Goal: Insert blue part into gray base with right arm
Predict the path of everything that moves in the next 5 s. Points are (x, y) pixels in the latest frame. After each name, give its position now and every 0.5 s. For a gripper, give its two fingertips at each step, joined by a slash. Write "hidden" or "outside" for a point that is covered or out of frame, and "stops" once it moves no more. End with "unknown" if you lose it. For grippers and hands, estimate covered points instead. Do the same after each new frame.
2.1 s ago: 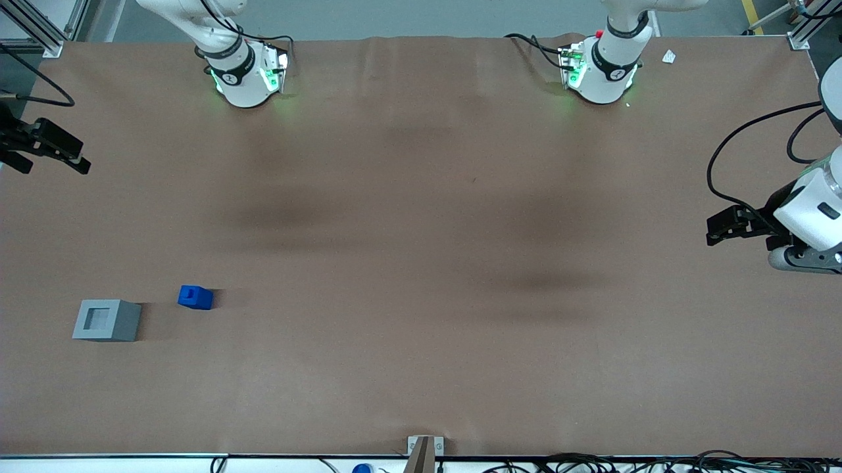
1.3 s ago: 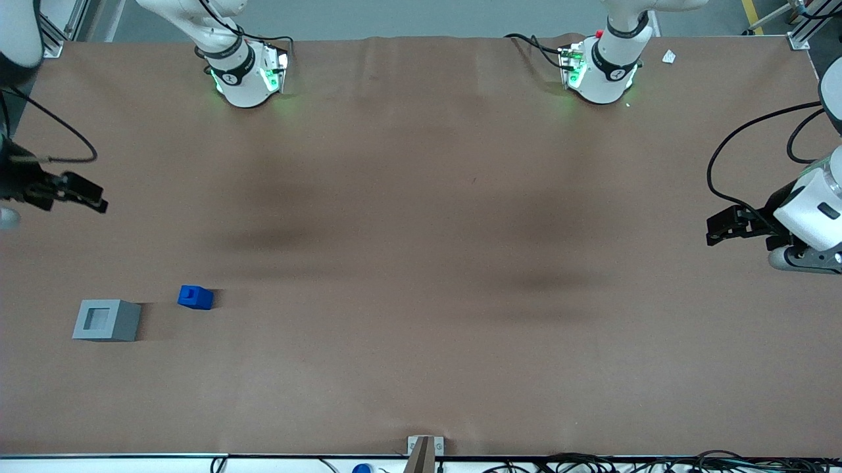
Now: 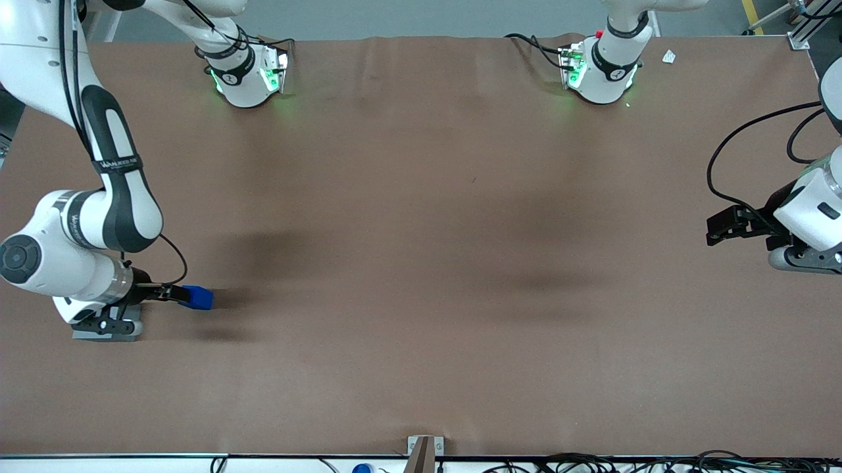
blue block part: (196, 297) (196, 297) (196, 297) (193, 298) (158, 296) (123, 294) (94, 298) (79, 311) (75, 314) (82, 313) (85, 313)
gripper: (153, 296)/(188, 298) (171, 294)/(205, 296) (177, 294)/(207, 296) (185, 296)/(202, 297) (149, 294)/(168, 296) (89, 283)/(109, 286) (80, 297)/(100, 295) (60, 313)/(81, 310) (57, 314)/(78, 314) (65, 311)/(85, 311) (72, 311)/(91, 311)

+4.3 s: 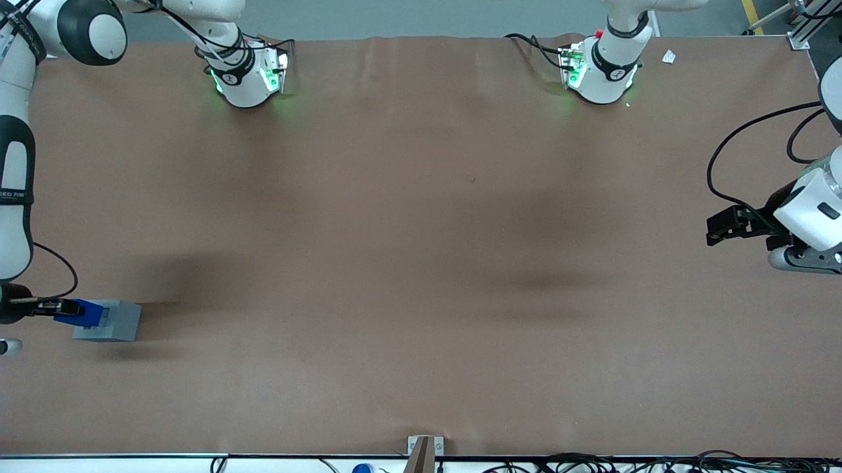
gripper: (63, 312)/(84, 311) (67, 311)/(87, 311) (72, 311)/(91, 312) (69, 313)/(89, 314) (71, 314)/(90, 314) (71, 314)/(90, 314) (74, 313)/(93, 314) (67, 314)/(94, 315) (45, 317)/(82, 318) (19, 293)/(63, 291) (23, 238)/(71, 237)

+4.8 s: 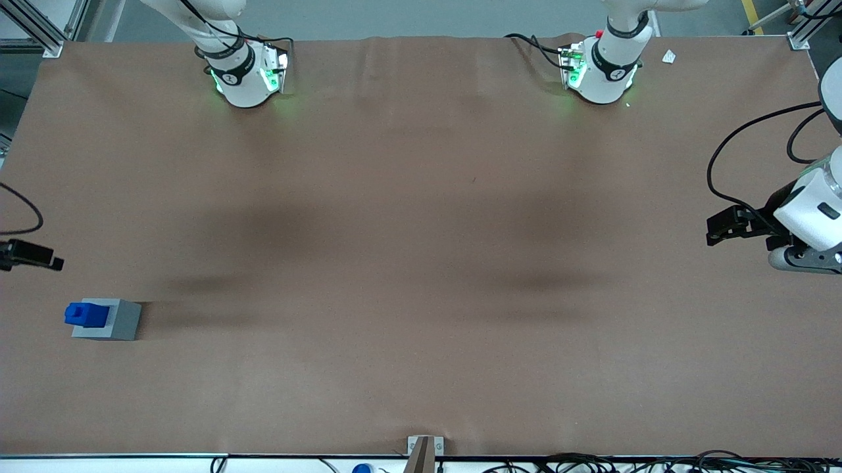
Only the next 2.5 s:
gripper: (16, 267)/(62, 267) (37, 205)/(87, 205) (54, 198)/(103, 199) (59, 190)/(108, 192) stops

